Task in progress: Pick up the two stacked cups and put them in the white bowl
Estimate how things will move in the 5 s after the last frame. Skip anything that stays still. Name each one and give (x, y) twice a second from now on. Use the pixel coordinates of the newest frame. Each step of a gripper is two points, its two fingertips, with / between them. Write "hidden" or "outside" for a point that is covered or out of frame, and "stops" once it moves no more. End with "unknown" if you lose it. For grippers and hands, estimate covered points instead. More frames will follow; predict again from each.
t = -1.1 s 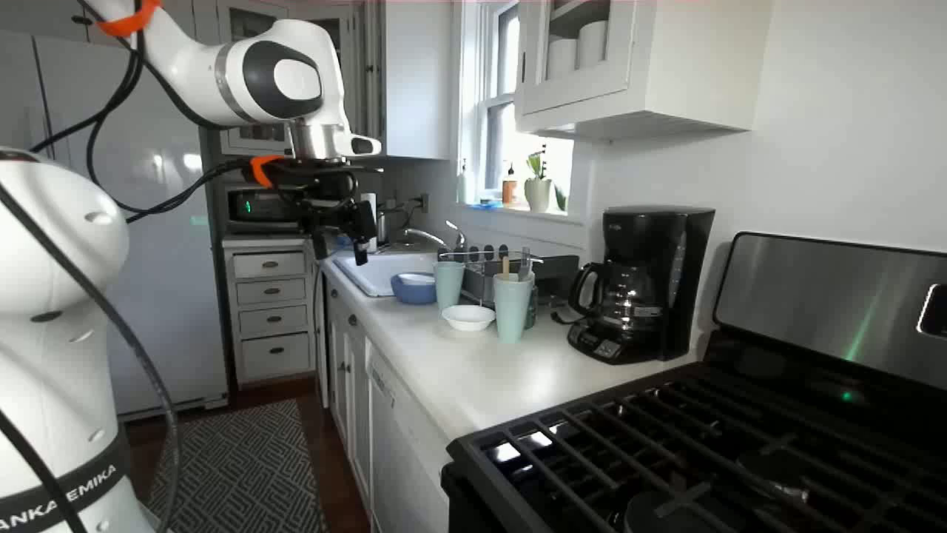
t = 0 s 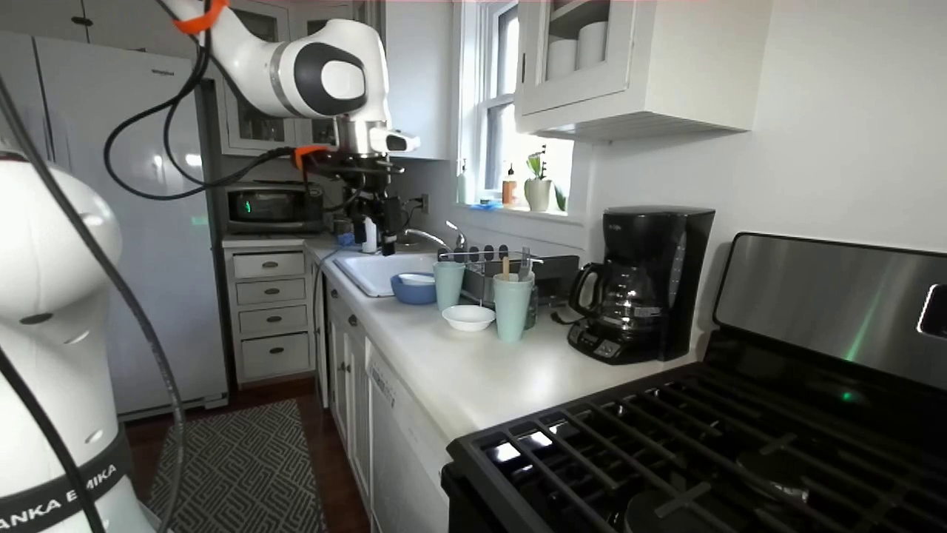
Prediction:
stacked mint green cups: (512, 306) (512, 306) (512, 306) (512, 306) (512, 306) (512, 307) (512, 308) (509, 302) (493, 284) (476, 267) (464, 273)
gripper: (388, 254)/(363, 243) (435, 270)/(422, 253) (463, 277)/(463, 258) (482, 286)/(494, 267) (491, 297)/(512, 278) (492, 299)/(514, 282) (497, 298)/(508, 288) (499, 294)/(500, 293) (497, 276)/(498, 274) (470, 254)/(471, 253) (453, 256)/(453, 255)

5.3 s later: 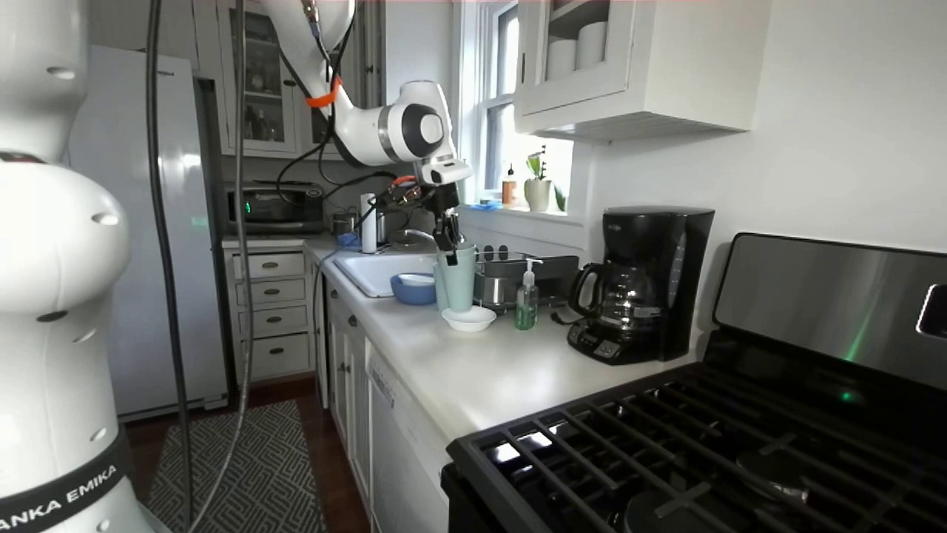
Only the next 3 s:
stacked mint green cups: (457, 277) (466, 284) (468, 289) (470, 293) stops
gripper: (454, 263)/(455, 262) (461, 270)/(462, 269) (466, 276)/(466, 275) (467, 283)/(467, 282) (467, 285)/(469, 281) (465, 274)/(469, 263) (458, 250)/(451, 235)

